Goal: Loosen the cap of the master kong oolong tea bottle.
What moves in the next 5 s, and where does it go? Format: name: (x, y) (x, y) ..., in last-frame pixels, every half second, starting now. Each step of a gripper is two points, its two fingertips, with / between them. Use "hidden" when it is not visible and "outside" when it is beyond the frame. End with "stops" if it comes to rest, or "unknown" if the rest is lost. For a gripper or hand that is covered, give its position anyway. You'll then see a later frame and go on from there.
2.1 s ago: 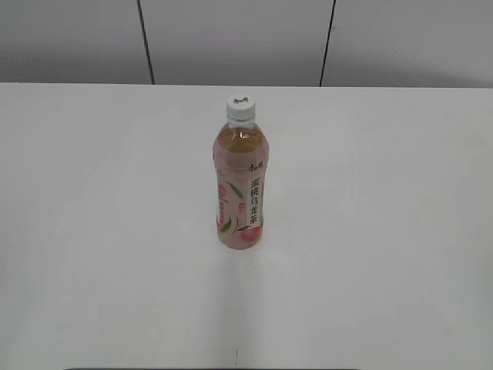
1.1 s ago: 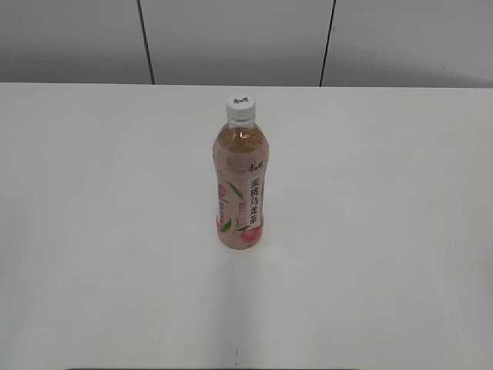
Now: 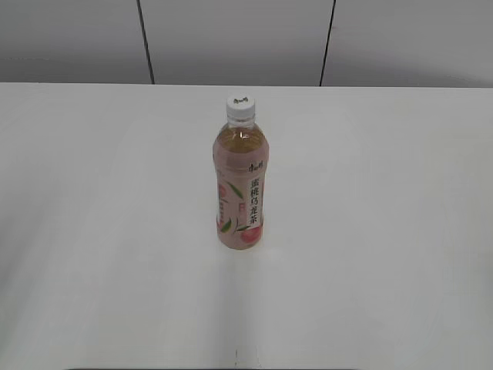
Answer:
pink oolong tea bottle: (240, 179) (240, 179) (240, 179) (240, 179) (240, 179) (240, 179) (240, 179) (240, 178) (246, 185) (251, 189) (253, 190)
white bottle cap: (240, 106) (240, 106) (240, 106) (240, 106) (240, 106) (240, 106) (240, 106) (242, 105) (249, 113) (260, 119) (262, 121)
robot's left gripper: outside outside (85, 174)/(105, 187) (145, 173)/(176, 197) (189, 206)/(217, 234) (219, 162)/(247, 191) (234, 167)/(261, 193) (249, 171)/(265, 188) (256, 179)/(271, 198) (260, 183)/(274, 205) (261, 184)/(275, 206)
robot's right gripper: outside outside outside outside outside outside outside outside outside outside/(458, 109) outside

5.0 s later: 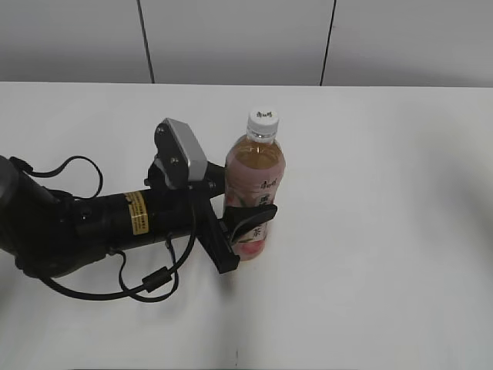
pink oolong tea bottle: (253, 190) (253, 190) (251, 188) (240, 177) (238, 176) (236, 173) stops
white bottle cap: (263, 121) (263, 121) (262, 118) (260, 109) stops
robot's left gripper: (261, 184)/(275, 206) (261, 184)/(275, 206) (260, 184)/(274, 205) (245, 172)/(260, 193) (242, 170)/(256, 193) (240, 168)/(254, 191) stops
robot's right gripper: outside (394, 53)/(433, 54) (260, 89)/(300, 88) (252, 96)/(293, 95) (253, 105)/(293, 103) (251, 113)/(290, 111) (251, 97)/(289, 103) (247, 100)/(285, 106) (251, 110)/(277, 114) (254, 112)/(273, 112) (261, 119)/(266, 105)

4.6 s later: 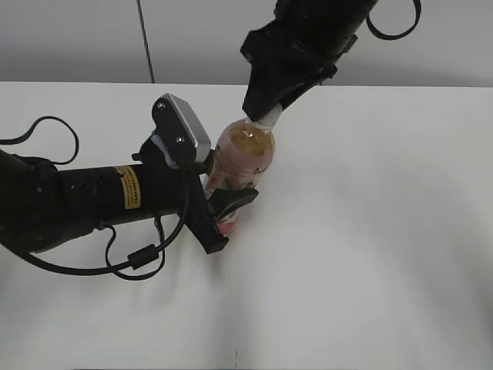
pink oolong tea bottle: (237, 170) (236, 170) (232, 172) (234, 166) (236, 157) (236, 149) (237, 164) (239, 178) (240, 183) (242, 183) (244, 183)
white bottle cap: (265, 109) (263, 110) (247, 110) (288, 80) (339, 68) (378, 142) (373, 198) (362, 208) (358, 212) stops
robot's left gripper: (243, 165)/(257, 187) (242, 165)/(256, 188) (240, 164)/(255, 187) (239, 167)/(253, 189) (250, 143)/(266, 164) (250, 138)/(267, 157) (247, 155)/(264, 173) (251, 172)/(267, 189) (253, 173)/(269, 190) (255, 173)/(271, 192) (254, 166)/(271, 184)
robot's right gripper: (255, 115)/(271, 110) (264, 120)/(263, 104) (253, 124)/(230, 108) (272, 95)/(248, 81) (346, 66)/(344, 48) (370, 159)/(382, 151) (366, 212)/(379, 206) (354, 217)/(368, 211) (353, 221)/(366, 215) (343, 222)/(370, 212) (348, 178)/(378, 170)

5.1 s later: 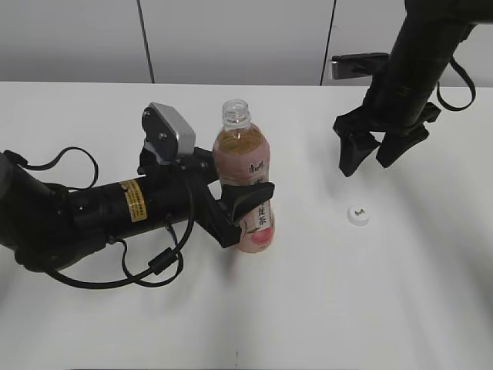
robot's left gripper: (254, 166)/(271, 184) (254, 166)/(271, 184) (254, 165)/(272, 184) (254, 165)/(272, 184) (254, 165)/(271, 183) (253, 164)/(271, 183) (251, 164)/(274, 188) (244, 172)/(269, 198) (226, 168)/(251, 192) (208, 156)/(236, 179) (213, 171)/(239, 194)
robot's right gripper: (351, 176)/(381, 168) (469, 166)/outside outside outside outside stops

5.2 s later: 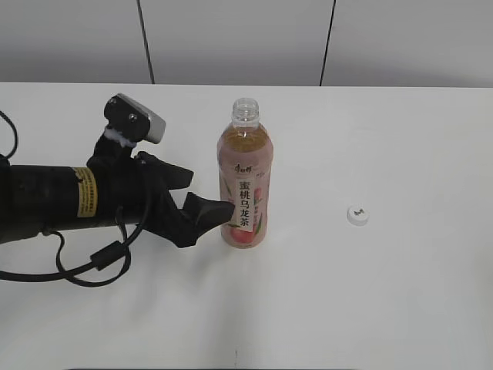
robot's left gripper: (204, 183)/(230, 205) (204, 174)/(228, 204) (203, 183)/(224, 215) (204, 181)/(222, 217) (208, 177)/(219, 220) (190, 153)/(204, 194) (122, 114)/(155, 135) (23, 119)/(64, 127) outside outside outside

